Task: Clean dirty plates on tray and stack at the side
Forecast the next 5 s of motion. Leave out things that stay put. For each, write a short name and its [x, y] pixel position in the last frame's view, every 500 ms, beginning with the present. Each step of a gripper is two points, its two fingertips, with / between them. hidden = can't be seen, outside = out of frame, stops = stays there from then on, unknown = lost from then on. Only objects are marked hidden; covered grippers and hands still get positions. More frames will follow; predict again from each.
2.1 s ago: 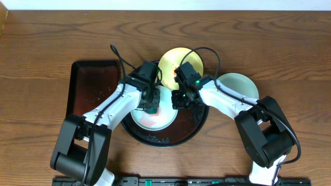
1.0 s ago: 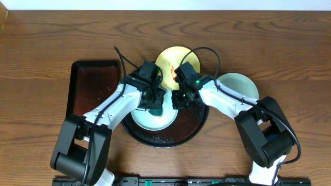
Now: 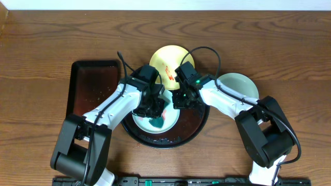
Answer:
light green plate: [156, 111] [154, 108] [154, 108] [163, 106] [182, 102] [189, 96] [191, 86] [191, 84] [190, 86] [189, 90] [213, 87]
green and yellow sponge: [158, 117] [143, 107] [142, 95] [139, 95] [136, 95] stops
robot's left gripper: [158, 115]/[159, 115] [140, 103]/[141, 103] [137, 90]/[139, 90] [137, 90]/[139, 90] [133, 89]/[134, 89] stops
robot's right gripper: [177, 105]/[177, 105] [177, 105]/[177, 105] [177, 105]/[177, 105] [185, 100]/[185, 100] [202, 91]/[202, 91] [210, 84]/[210, 84] [204, 76]/[204, 76] [204, 74]/[204, 74] [202, 80]/[202, 80] [204, 88]/[204, 88] [241, 81]/[241, 81]

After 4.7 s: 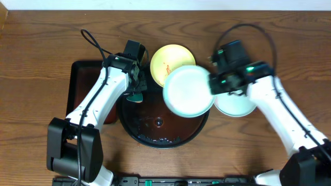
light green plate: [189, 91] [229, 85] [232, 91] [234, 93] stops
yellow plate: [173, 67] [173, 67] [173, 67] [173, 67] [173, 67] [173, 67] [172, 69] [170, 72] [169, 75] [167, 86] [164, 96]
robot's right gripper: [213, 85]/[213, 85] [253, 88]/[253, 88] [254, 95]/[258, 96] [239, 76]/[248, 78] [204, 51]/[214, 52] [191, 56]/[198, 55] [192, 59]/[192, 59] [188, 62]/[190, 61] [190, 70]/[190, 70] [184, 92]/[187, 91] [182, 86]/[183, 86]

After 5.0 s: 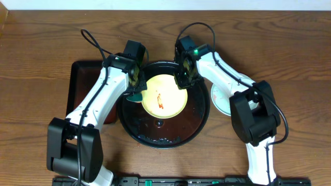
green and yellow sponge: [135, 95] [136, 94] [138, 93] [145, 93] [152, 94] [161, 100] [166, 96] [159, 102] [166, 101] [161, 101] [164, 103]
robot's left gripper: [133, 89]/[134, 89] [134, 89]/[136, 88] [136, 88]/[137, 88] [136, 88]/[137, 88] [154, 88]/[155, 88] [161, 99]/[163, 99] [164, 89]/[165, 89] [156, 103]/[157, 103] [169, 96]/[170, 96] [151, 96]/[152, 96] [171, 105]/[172, 105]
robot's right gripper: [182, 86]/[183, 86] [181, 92]/[184, 92] [185, 86]/[190, 85] [186, 91]/[186, 91] [186, 91]/[186, 91] [186, 91]/[186, 91] stops

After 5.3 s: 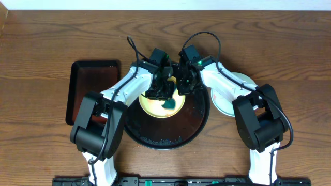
yellow plate: [162, 96] [161, 96] [161, 96] [164, 93] [172, 80] [172, 73] [177, 70] [176, 70] [174, 70] [170, 72] [200, 74]
green and yellow sponge: [169, 100] [147, 97] [130, 92] [112, 88] [89, 90] [92, 94] [92, 92] [93, 91] stops
robot's left gripper: [169, 98]/[170, 98] [141, 94]/[142, 94] [131, 86]/[132, 86] [105, 82]/[106, 81] [83, 87]/[84, 86] [88, 91]/[89, 90] [87, 86]/[90, 85] [79, 88]/[97, 80] [79, 88]/[97, 80] [79, 89]/[97, 81] [68, 83]/[88, 73]
robot's right gripper: [183, 92]/[183, 92] [183, 92]/[183, 92] [183, 92]/[183, 92] [186, 89]/[186, 89] [193, 72]/[193, 72] [189, 69]/[189, 69] [191, 67]/[191, 67] [191, 67]/[191, 67] [186, 67]/[186, 67] [183, 70]/[183, 70] [221, 61]/[221, 61]

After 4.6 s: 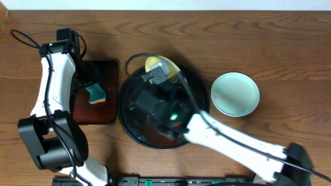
yellow plate: [167, 75] [212, 74] [242, 78] [235, 93] stops
robot's left gripper: [79, 90]/[97, 82] [65, 82]/[86, 72] stops
robot's right gripper: [182, 72]/[182, 72] [237, 64]/[237, 64] [270, 81]/[270, 81] [255, 90]/[269, 96] [249, 74]/[278, 84] [272, 76]/[307, 85] [273, 89]/[306, 96] [255, 101]/[284, 104] [250, 104]/[278, 106] stops

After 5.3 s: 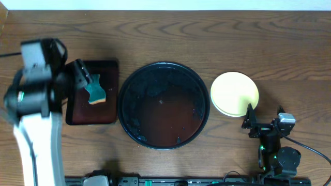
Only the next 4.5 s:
robot's left gripper: [61, 82]/[83, 71] [39, 107]/[67, 94] [57, 113]/[84, 107] [83, 103]/[107, 103] [89, 105]/[111, 107] stops

